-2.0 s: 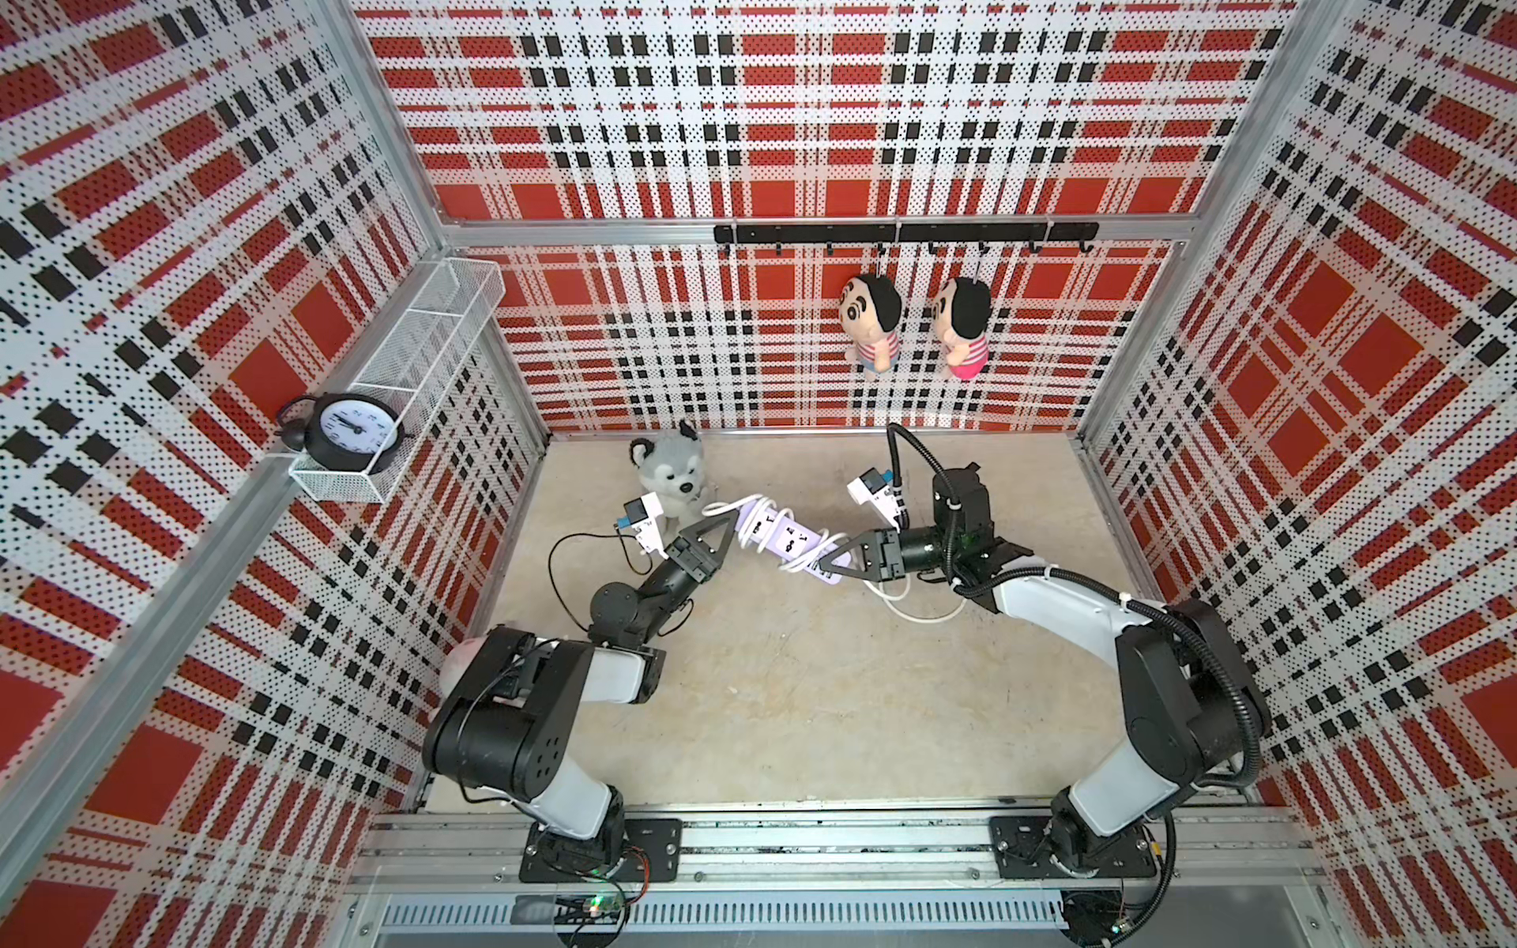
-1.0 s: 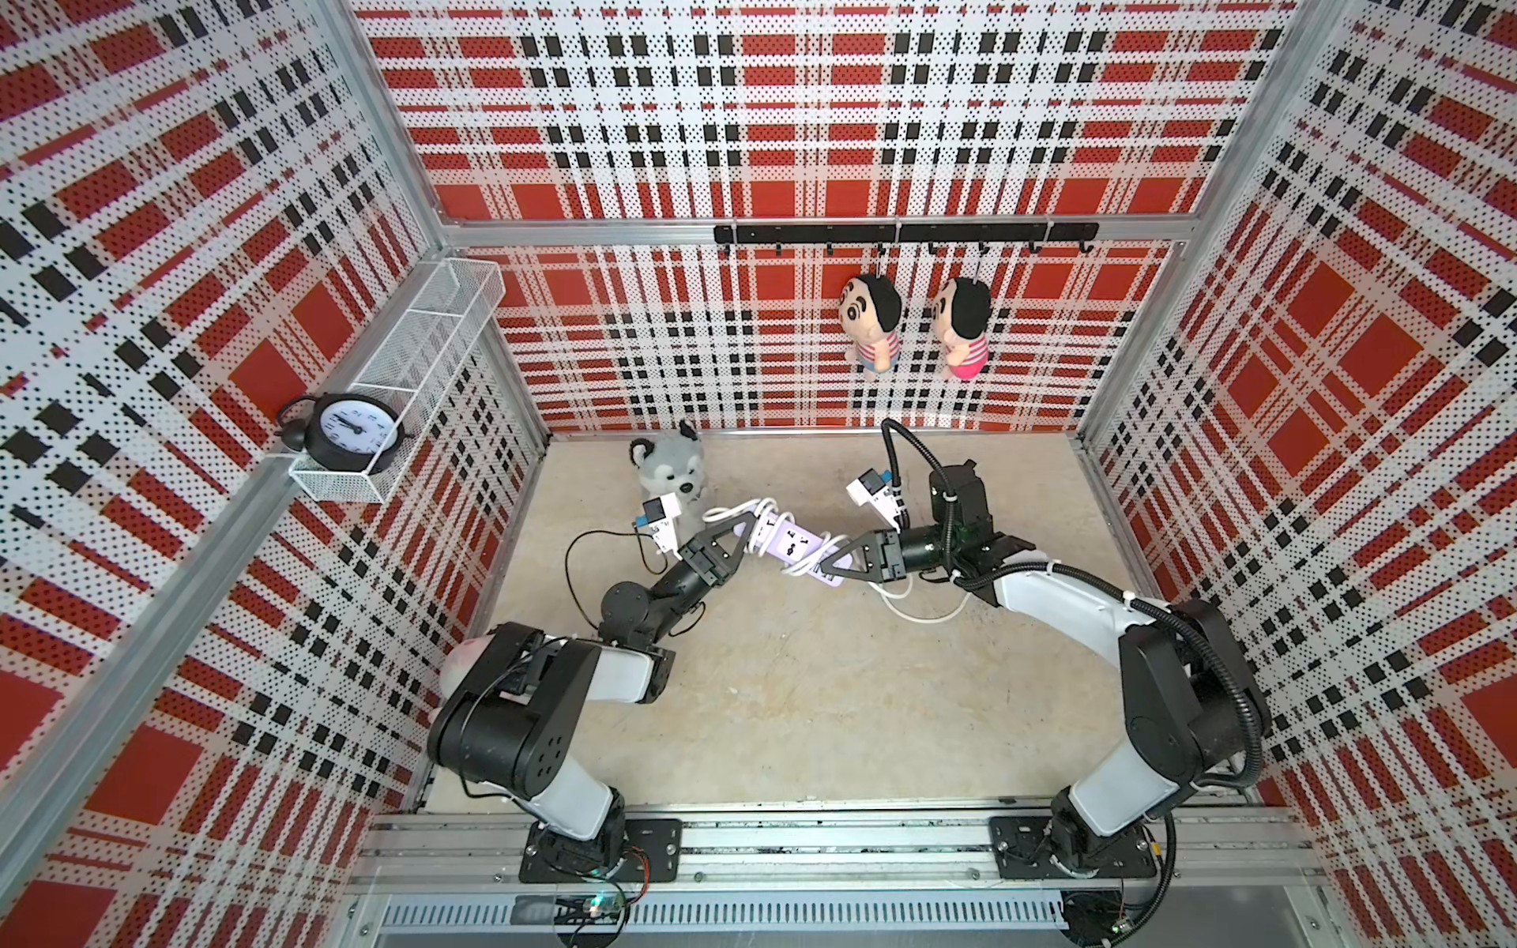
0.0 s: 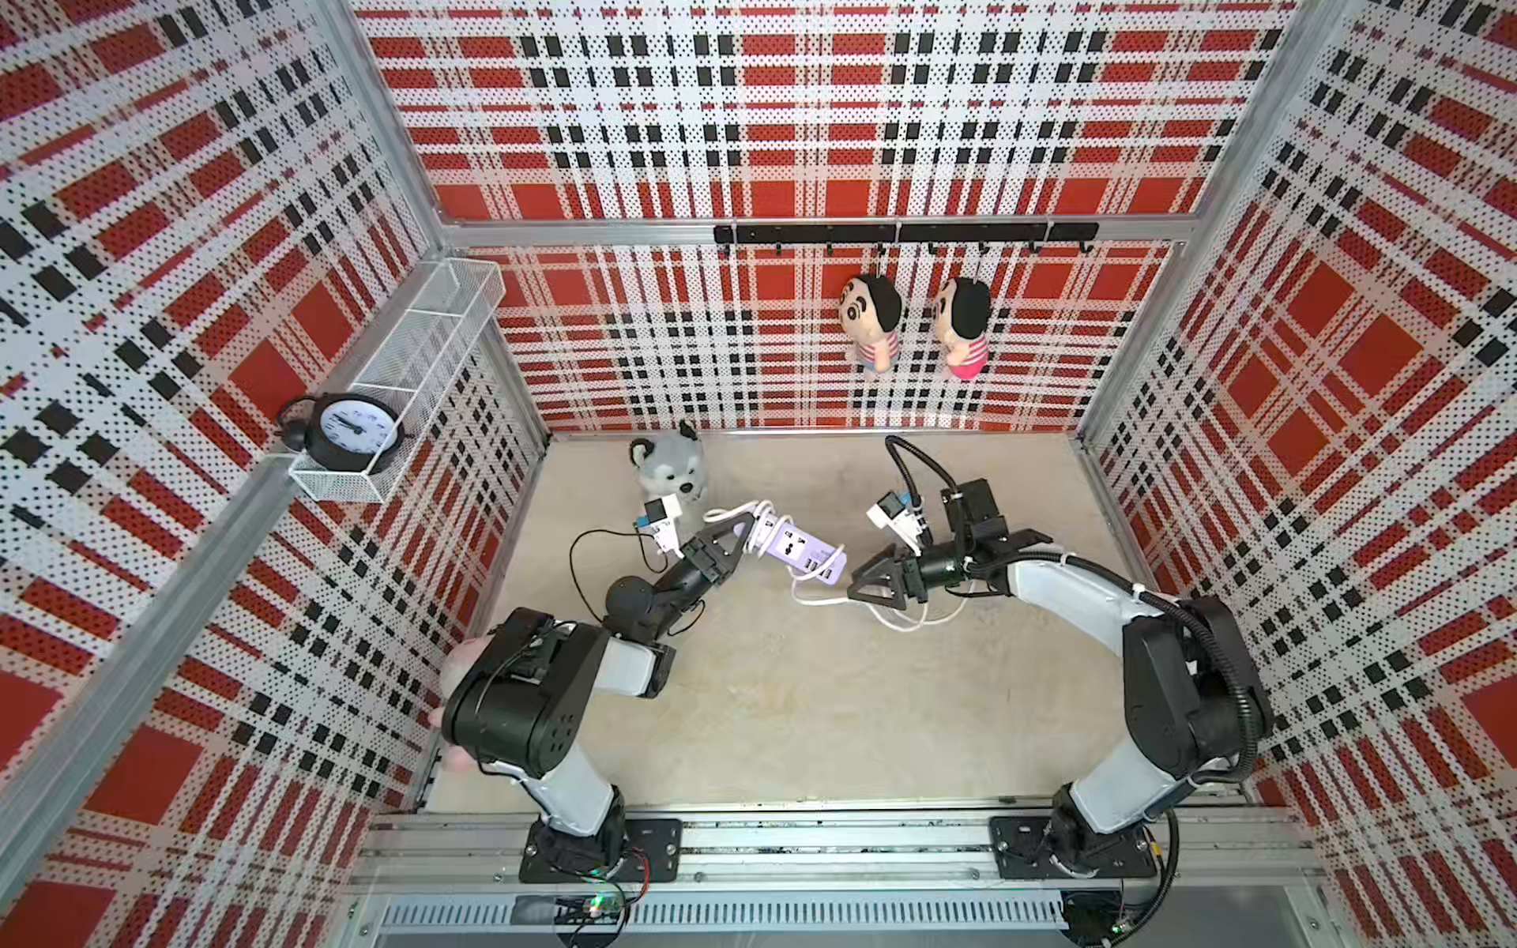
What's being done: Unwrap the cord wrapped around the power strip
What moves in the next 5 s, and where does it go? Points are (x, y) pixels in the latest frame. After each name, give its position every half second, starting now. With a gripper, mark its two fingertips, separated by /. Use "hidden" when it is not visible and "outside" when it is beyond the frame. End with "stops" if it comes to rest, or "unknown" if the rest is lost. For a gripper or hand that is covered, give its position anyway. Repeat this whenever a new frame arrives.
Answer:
purple power strip: (796, 547) (788, 529) (777, 524) (777, 526) (792, 524) (800, 527) (768, 521) (765, 517) (763, 526) (735, 509) (709, 495)
white power cord: (841, 569) (834, 568) (826, 579) (827, 579) (833, 577) (840, 579) (846, 583) (855, 569) (865, 555) stops
robot's left gripper: (752, 522)/(752, 517) (744, 504)/(744, 499) (706, 495)/(704, 489) (734, 499)/(730, 493) (749, 498)/(743, 492) (757, 498)/(751, 492) (719, 499)/(717, 495) (729, 461)/(725, 455) (715, 499)/(713, 494) (673, 477)/(672, 470) (660, 482)/(657, 475)
robot's right gripper: (851, 592)/(856, 577) (835, 640)/(836, 630) (843, 608)/(846, 605) (841, 584)/(848, 556) (814, 574)/(822, 538) (812, 545)/(812, 544) (852, 540)/(853, 537) (846, 574)/(848, 573) (900, 502)/(903, 501) (937, 524)/(940, 523) (997, 533)/(1000, 534)

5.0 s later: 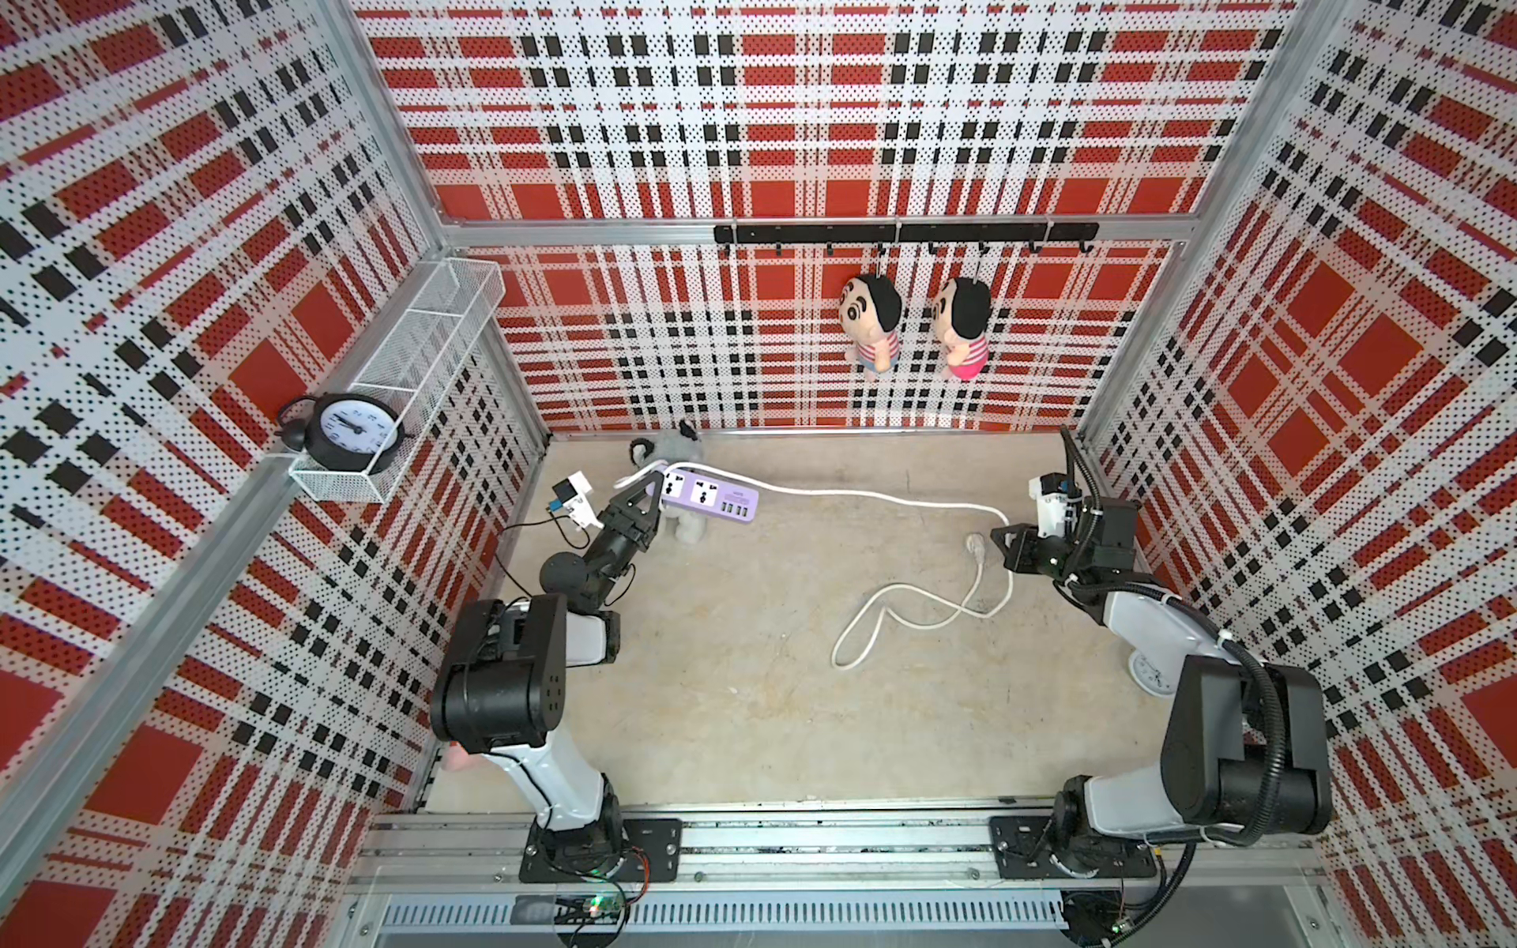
purple power strip: (709, 495) (756, 504) (799, 524) (819, 535) (824, 533) (824, 531) (824, 531) (823, 531) (812, 520) stops
robot's left gripper: (660, 482)/(657, 475) (722, 483)/(725, 480) (766, 482)/(773, 483) (787, 488)/(792, 491) (789, 482)/(796, 485) (780, 476)/(790, 481) (789, 486)/(795, 489) (786, 483)/(790, 485) (771, 482)/(775, 481) (766, 459)/(762, 457) (773, 455)/(767, 453)
robot's right gripper: (997, 533)/(1000, 534) (955, 525)/(986, 523) (859, 552)/(866, 535) (838, 559)/(833, 542) (836, 547)/(830, 543) (837, 552)/(831, 548) (837, 552)/(831, 548) (834, 548)/(829, 540) (850, 553)/(859, 531) (852, 577)/(863, 542) (821, 568)/(832, 532)

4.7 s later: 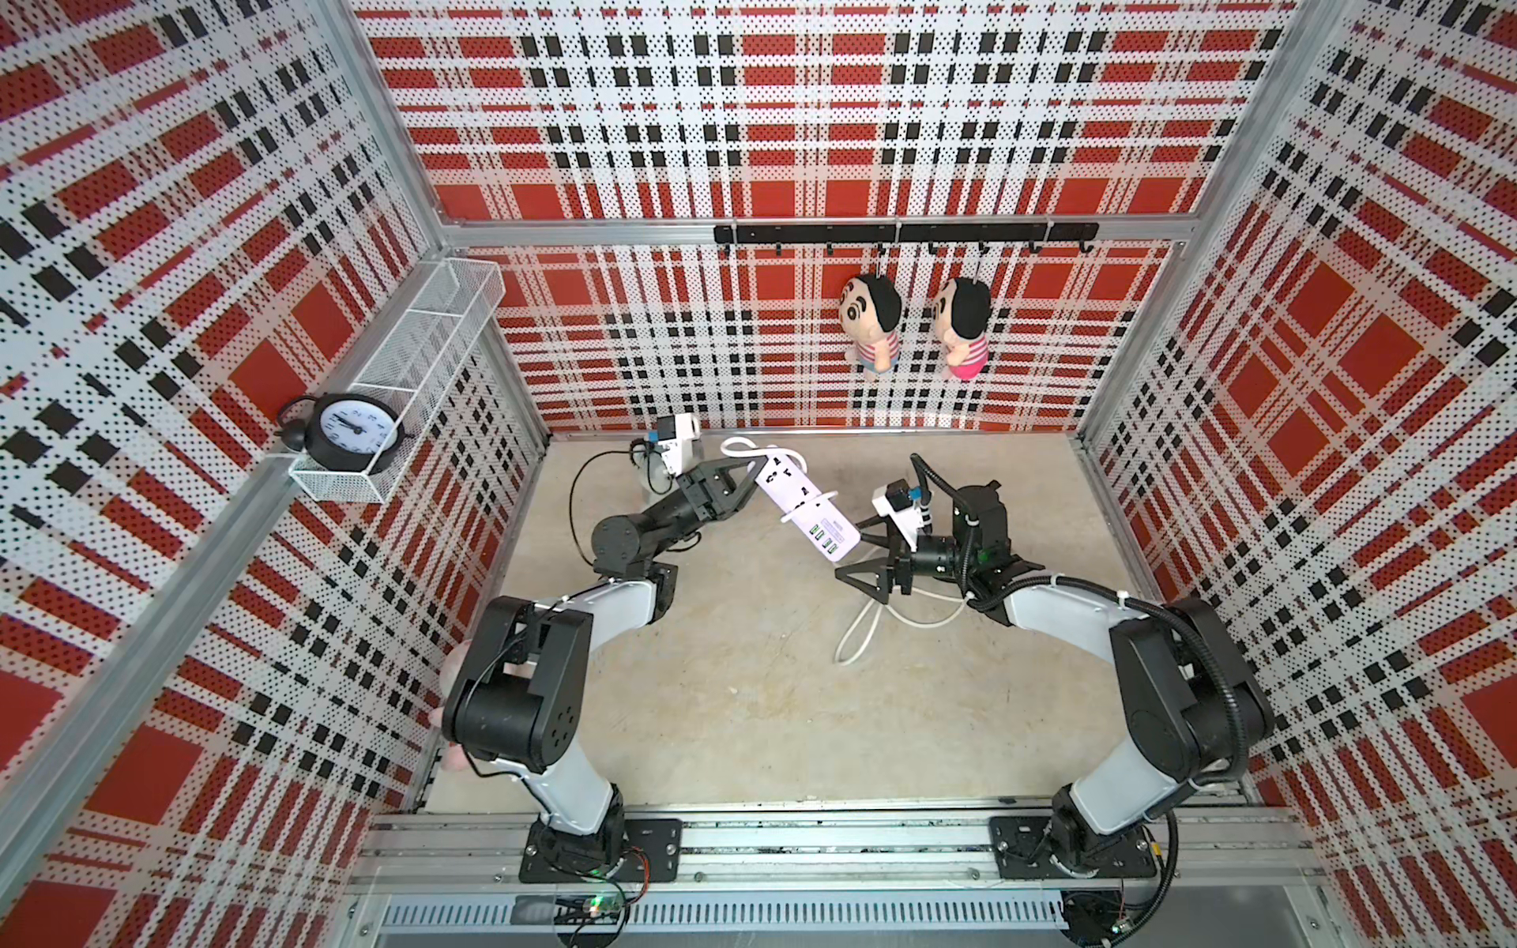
purple power strip: (808, 507) (820, 512) (791, 499) (783, 482) (775, 481) (771, 525) (784, 568) (793, 586) (796, 594) (803, 612) (816, 598)
white power cord: (868, 557) (877, 557) (862, 547) (859, 547) (872, 542) (923, 529) (939, 543) (943, 558) stops
robot's left gripper: (770, 459)/(765, 457) (781, 459)/(776, 457) (750, 458)/(752, 458) (728, 432)/(732, 429) (729, 446)/(726, 445) (739, 484)/(747, 481) (766, 533)/(778, 531) (785, 541)/(796, 540) (793, 533)/(804, 534) (817, 559)/(825, 563) (832, 541)/(839, 545)
robot's right gripper: (836, 573)/(847, 533) (820, 546)/(824, 531) (863, 516)/(865, 514) (849, 586)/(850, 583) (905, 529)/(908, 528) (981, 481)/(985, 481) (994, 439)/(998, 438) (947, 497)/(984, 489) (846, 574)/(860, 560) (833, 566)/(840, 553) (830, 569)/(828, 559)

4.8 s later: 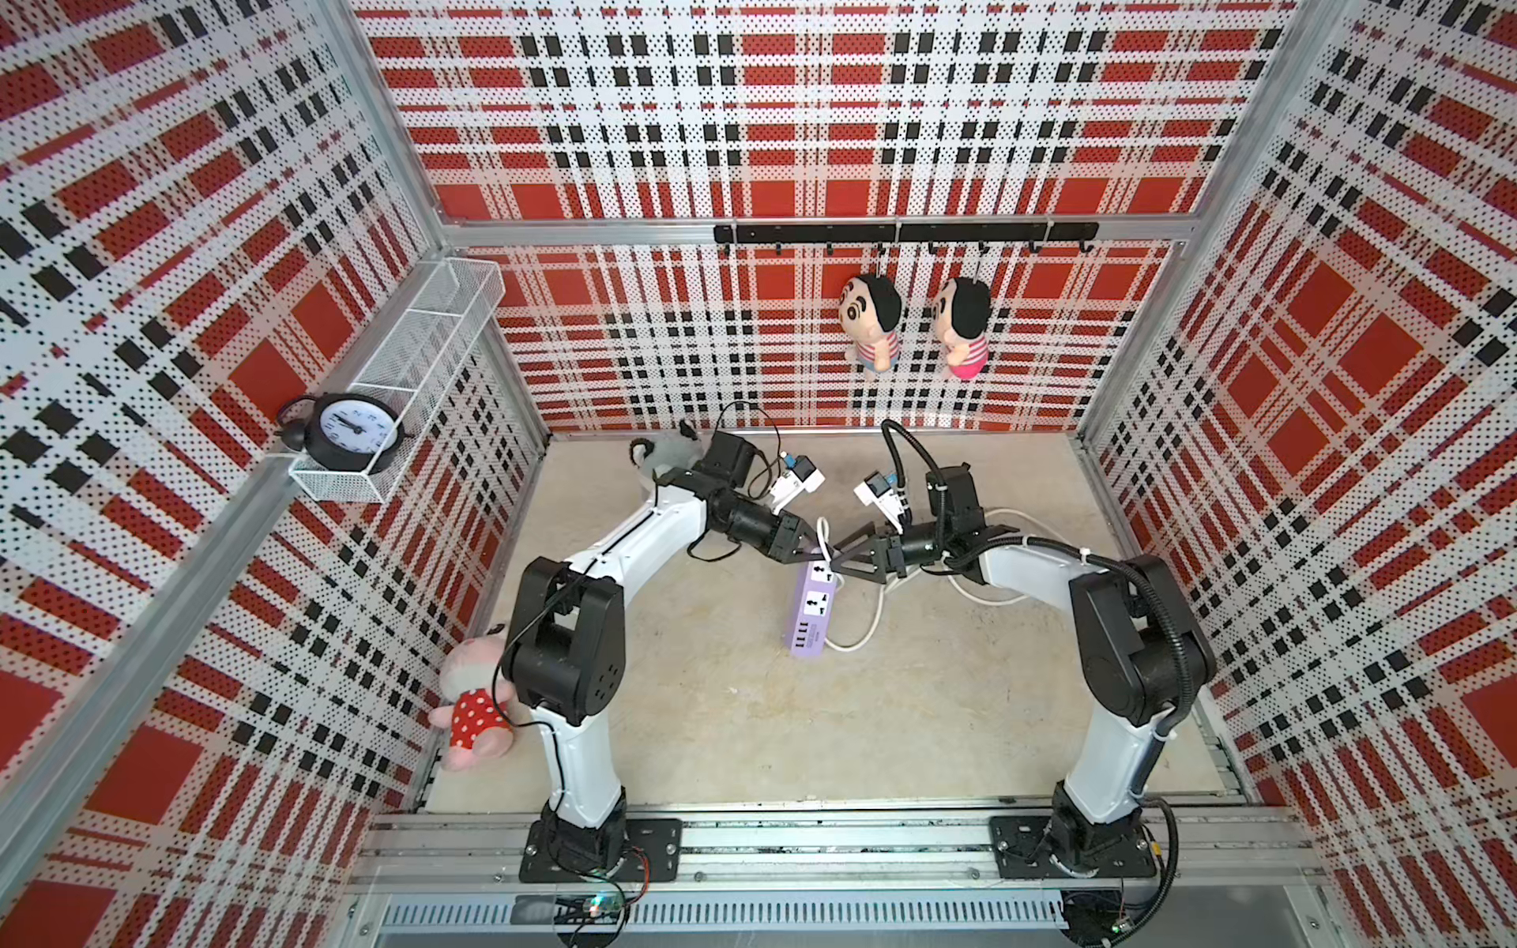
purple power strip: (813, 609) (820, 581) (826, 554) (839, 528) (841, 524) (838, 524) (813, 536) (782, 565) (786, 571) (773, 574) (734, 586)
robot's left gripper: (825, 551)/(832, 555) (827, 539)/(841, 548) (781, 512)/(817, 533) (789, 515)/(836, 553) (806, 499)/(857, 535) (822, 508)/(856, 532) (802, 525)/(826, 541) (766, 568)/(790, 581) (784, 574)/(807, 586) (783, 559)/(807, 572) (734, 589)/(760, 594)
robot's right gripper: (831, 567)/(832, 554) (831, 570)/(829, 565) (840, 538)/(839, 536) (852, 507)/(858, 508) (854, 501)/(861, 504) (854, 503)/(860, 506) (856, 504)/(871, 509) (857, 556)/(869, 555) (821, 566)/(838, 562) (822, 568)/(824, 568) (860, 562)/(862, 562)

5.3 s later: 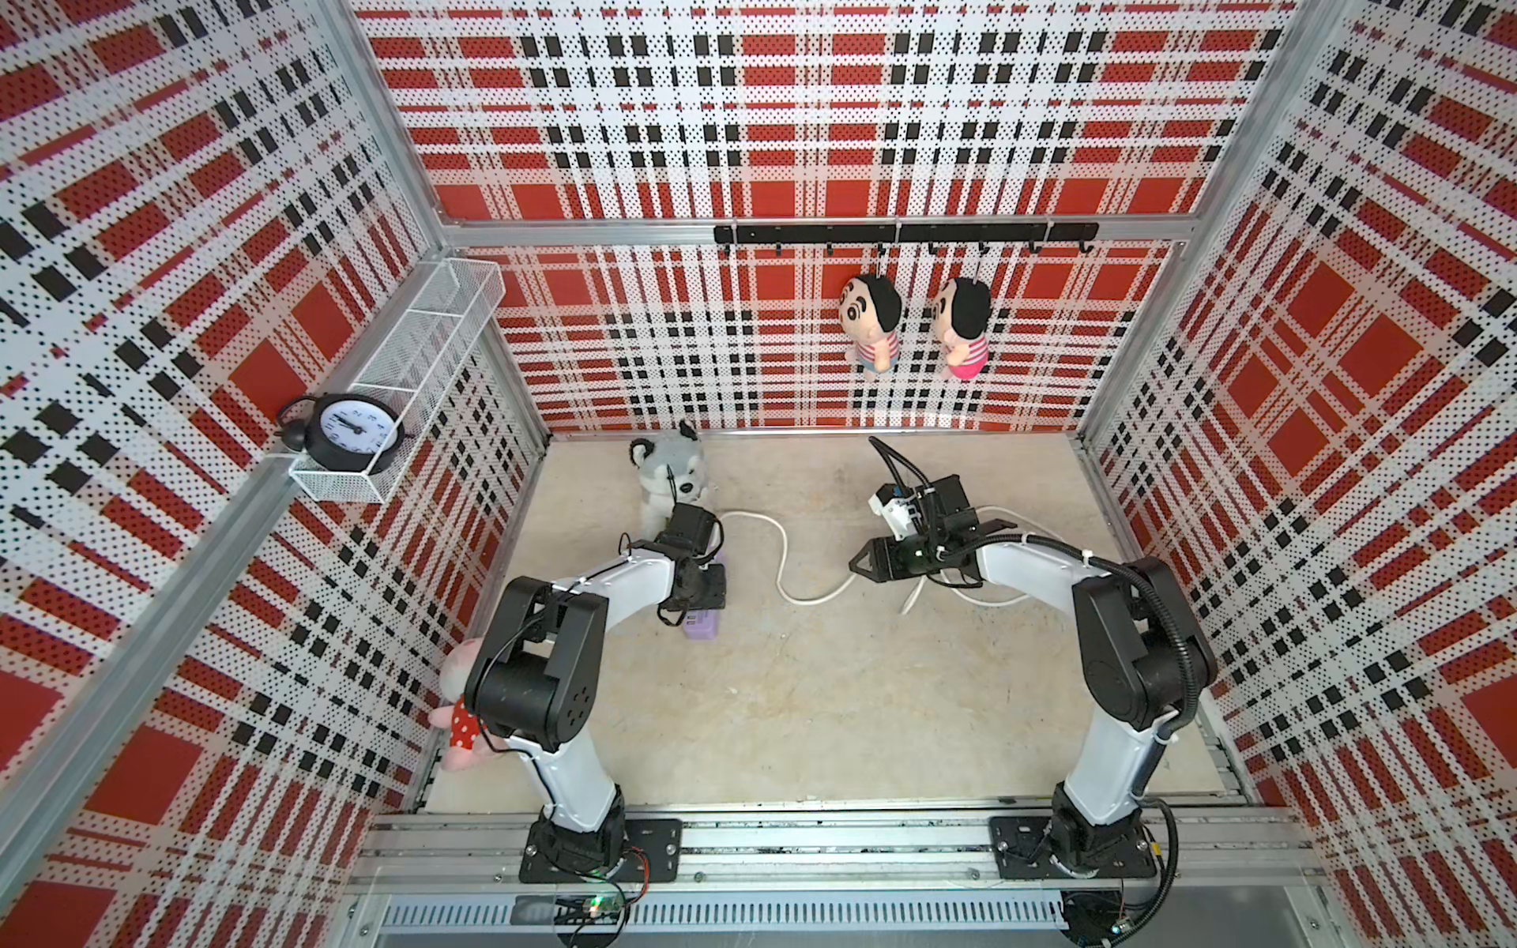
robot's left gripper: (696, 598)/(723, 596) (689, 591)/(726, 585) (692, 583)/(745, 577) (685, 495)/(746, 489) (686, 506)/(747, 502) (693, 513)/(752, 511) (695, 512)/(754, 510) (695, 512)/(754, 510) (696, 517)/(755, 515) (694, 524)/(752, 522) (663, 523)/(722, 518)
robot's right gripper: (851, 566)/(872, 563) (884, 538)/(909, 538) (901, 537)/(932, 538) (942, 518)/(993, 519) (1049, 581)/(1066, 587) (1060, 593)/(1085, 609) (1057, 579)/(1074, 590) (1065, 580)/(1070, 583) (1055, 504)/(1059, 506) (1031, 530)/(1052, 538) (1025, 506)/(1079, 524)

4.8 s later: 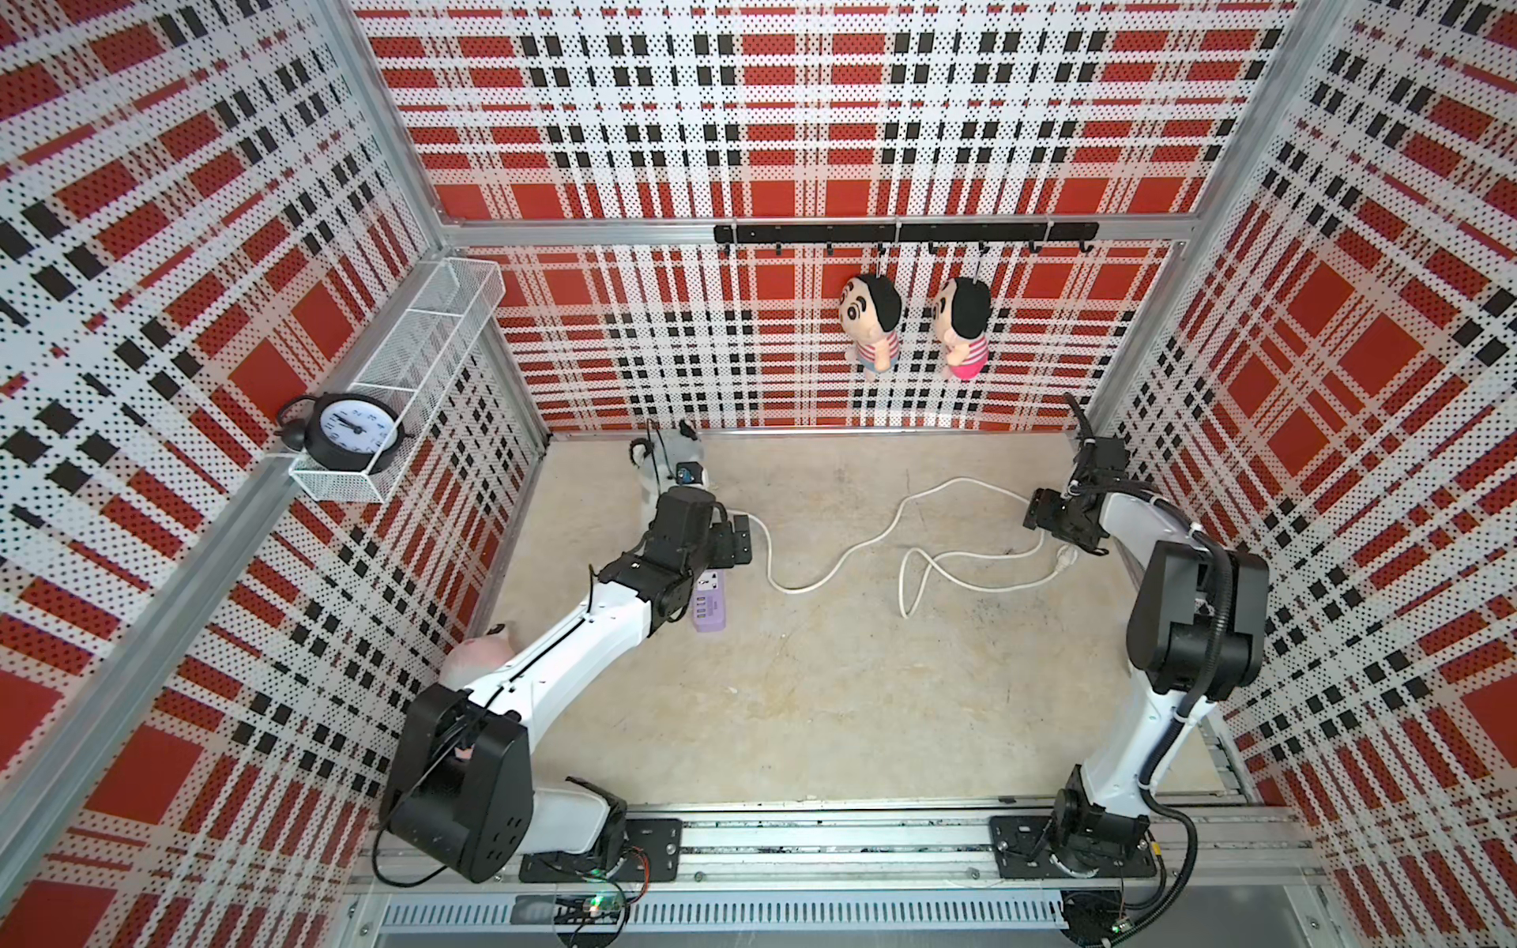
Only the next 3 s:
robot's left gripper: (684, 528)/(743, 525) (589, 555)/(650, 537) (565, 590)/(623, 567) (568, 563)/(626, 542) stops
robot's right gripper: (1030, 518)/(1070, 533) (1011, 533)/(1064, 544) (994, 556)/(1049, 560) (982, 548)/(1038, 547) stops

